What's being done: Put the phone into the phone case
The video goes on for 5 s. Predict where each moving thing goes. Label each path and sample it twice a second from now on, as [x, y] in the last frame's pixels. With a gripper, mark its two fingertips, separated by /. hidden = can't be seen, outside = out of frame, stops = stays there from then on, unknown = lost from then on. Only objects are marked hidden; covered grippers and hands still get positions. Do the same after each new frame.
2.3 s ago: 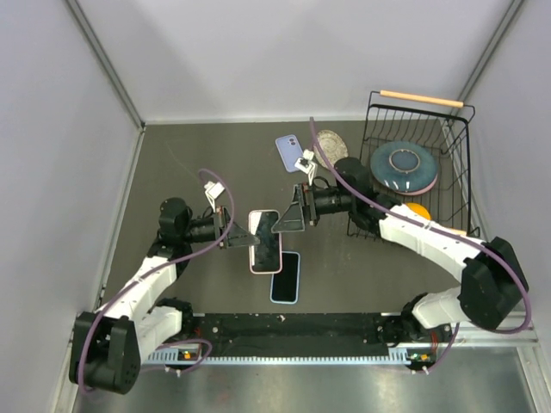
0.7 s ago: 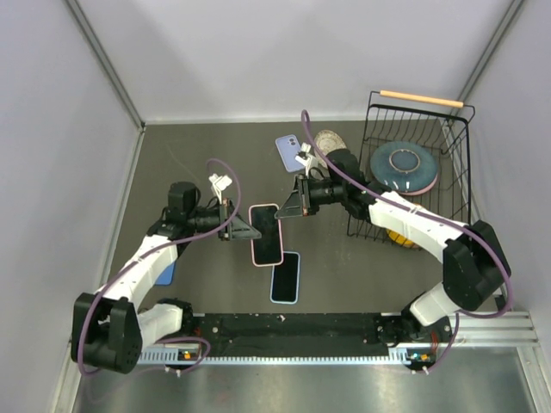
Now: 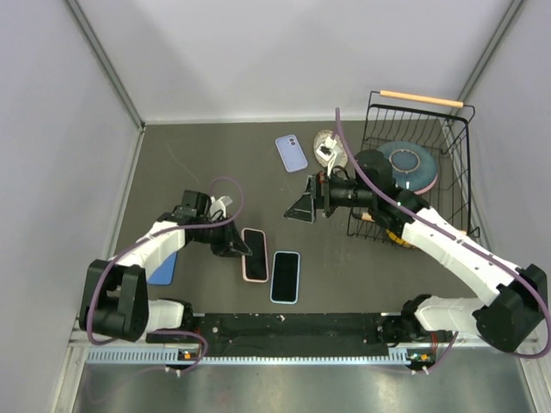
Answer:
blue phone: [164, 262] [164, 262] [164, 262] [164, 262] [164, 262] [164, 262] [164, 262] [164, 262] [164, 262] [165, 261] [175, 253]
robot's left gripper: [250, 254]/[251, 254] [245, 250]/[247, 249] [231, 252]/[246, 246] [179, 233]/[203, 218] [125, 260]/[139, 234] [144, 275]/[156, 249] [179, 260]/[189, 234] [155, 256]/[168, 236] [130, 275]/[130, 275] [142, 276]/[142, 276] [165, 268]/[165, 268]
robot's right gripper: [284, 214]/[297, 205] [293, 225]/[306, 215] [297, 228]/[310, 217] [299, 229]/[313, 218] [302, 235]/[316, 224] [302, 236]/[315, 225] stops

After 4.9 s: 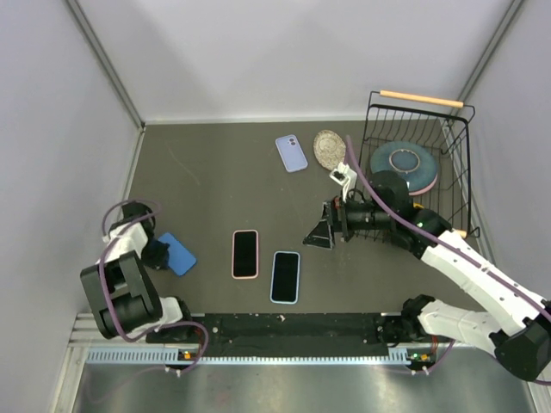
blue phone: [175, 254] [179, 249] [179, 249] [179, 249] [183, 250] [188, 250] [204, 249] [216, 248] [218, 246] [225, 229] [276, 152]
robot's left gripper: [166, 268]/[166, 268] [164, 273]/[178, 247] [169, 261]/[178, 234] [173, 262]/[182, 238] [177, 257]/[183, 238] [185, 261]/[194, 241] [206, 258]/[217, 240] [213, 257]/[223, 240] [214, 256]/[224, 239] [216, 242]/[228, 224] [211, 230]/[225, 216]
robot's right gripper: [303, 240]/[316, 229] [301, 238]/[315, 228] [302, 241]/[316, 230] [302, 241]/[316, 230] [301, 241]/[315, 230] [296, 238]/[312, 231] [253, 245]/[267, 241] [232, 249]/[242, 245] [228, 251]/[228, 251] [236, 234]/[236, 234] [283, 158]/[283, 158]

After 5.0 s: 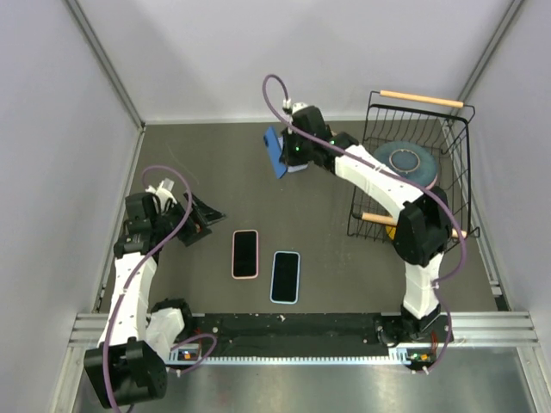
blue phone: [275, 152] [288, 148] [289, 139] [286, 145] [279, 155] [272, 171] [279, 170] [290, 165] [299, 174] [305, 197] [294, 205]
lavender phone case: [291, 153] [291, 153] [291, 153] [291, 153] [283, 161] [269, 180] [267, 186] [268, 188] [273, 199] [279, 210] [278, 210]
robot's left gripper: [211, 230]/[225, 215] [214, 231]/[227, 216] [226, 197]/[237, 182] [241, 193]/[251, 180] [243, 189]/[251, 178] [242, 194]/[251, 183] [250, 192]/[260, 184] [257, 191]/[257, 191] [265, 212]/[265, 212] [259, 218]/[280, 205] [215, 230]/[233, 211]
robot's right gripper: [282, 161]/[282, 161] [291, 158]/[291, 158] [294, 146]/[294, 146] [289, 152]/[289, 152] [281, 164]/[281, 164] [269, 185]/[269, 185] [286, 169]/[286, 169] [298, 169]/[298, 169] [308, 183]/[308, 183] [314, 204]/[314, 204] [290, 209]/[290, 209]

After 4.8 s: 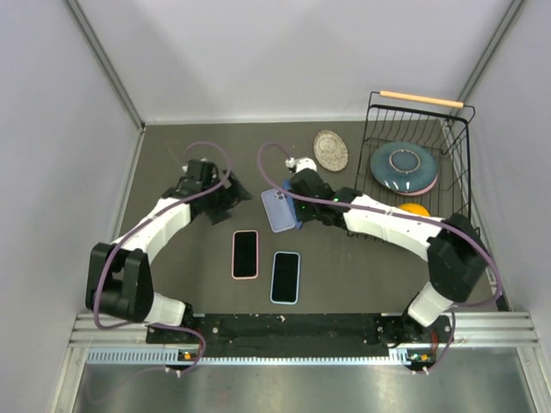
blue phone: [294, 205] hidden hidden hidden hidden hidden [279, 209] [280, 209] [282, 208] stops
robot's left gripper: [232, 215]/[251, 198] [211, 235]/[228, 216] [211, 235]/[228, 217] [210, 235]/[228, 217] [210, 234]/[228, 216] [211, 233]/[228, 215] [213, 232]/[230, 214] [224, 224]/[234, 213] [253, 212]/[258, 208] [264, 205]/[268, 202] [271, 199]/[273, 198]
robot's right gripper: [299, 211]/[299, 211] [285, 207]/[285, 207] [286, 207]/[286, 207] [284, 210]/[284, 210] [284, 209]/[284, 209] [280, 214]/[282, 212] [273, 220]/[281, 216] [268, 218]/[283, 210] [283, 199]/[293, 195] [283, 196]/[295, 192] [283, 203]/[294, 200]

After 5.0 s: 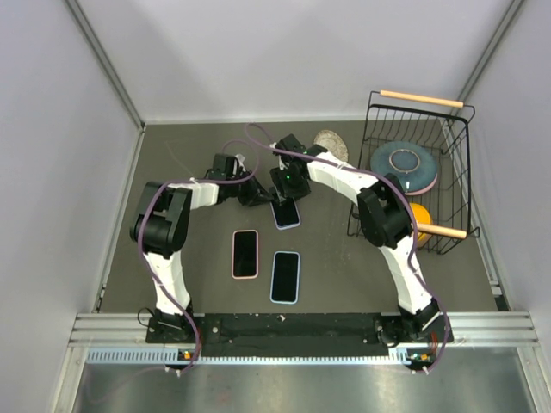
blue phone: [285, 207] [284, 207] [279, 209] [275, 210] [273, 210] [271, 210] [270, 210] [269, 210] [268, 198] [273, 203] [277, 223]
lavender phone case: [285, 207] [284, 207] [279, 209] [276, 210] [274, 210] [272, 211] [271, 210] [270, 210] [268, 199] [273, 203] [277, 223]
robot's left gripper: [271, 199]/[273, 198] [262, 202]/[269, 196] [264, 207]/[270, 203] [264, 208]/[267, 206] [262, 209]/[264, 208] [259, 210]/[260, 209] [259, 210]/[259, 209] [260, 210]/[260, 210] [241, 201]/[252, 192] [245, 202]/[253, 198] [250, 206]/[253, 205]
robot's right gripper: [283, 203]/[294, 200] [283, 204]/[294, 201] [277, 206]/[288, 205] [274, 204]/[285, 205] [272, 202]/[282, 205] [269, 200]/[278, 205] [272, 203]/[274, 204] [273, 204]/[273, 204] [272, 191]/[272, 191] [279, 196]/[279, 196] [280, 217]/[280, 217]

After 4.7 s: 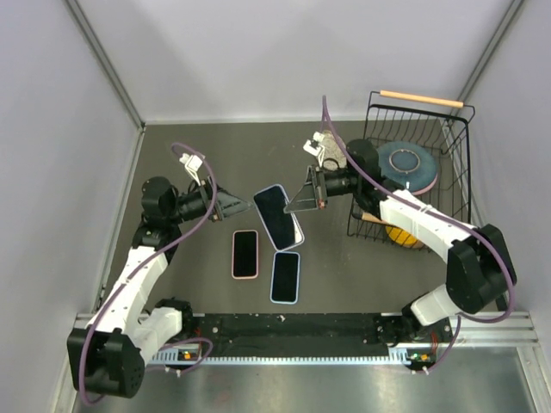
blue phone: [279, 218] [275, 228] [275, 229] [269, 215] [268, 212] [268, 215] [268, 217] [268, 220] [268, 220] [268, 220] [260, 222]
lavender phone case: [279, 218] [275, 228] [275, 229] [269, 215] [268, 212] [268, 215] [268, 217] [268, 220] [268, 220] [268, 220] [260, 222]
robot's left gripper: [249, 205]/[253, 204] [253, 207]/[253, 207] [256, 210]/[256, 210] [256, 218]/[260, 216] [265, 215]/[265, 215] [266, 222]/[266, 222] stops
robot's right gripper: [284, 209]/[284, 209] [278, 219]/[278, 219] [275, 217]/[275, 217] [269, 201]/[269, 201] [269, 199]/[269, 199] [270, 198]/[273, 197] [275, 198]/[275, 198] [278, 198]/[278, 198] [275, 208]/[287, 200] [273, 218]/[279, 215] [276, 218]/[276, 218]

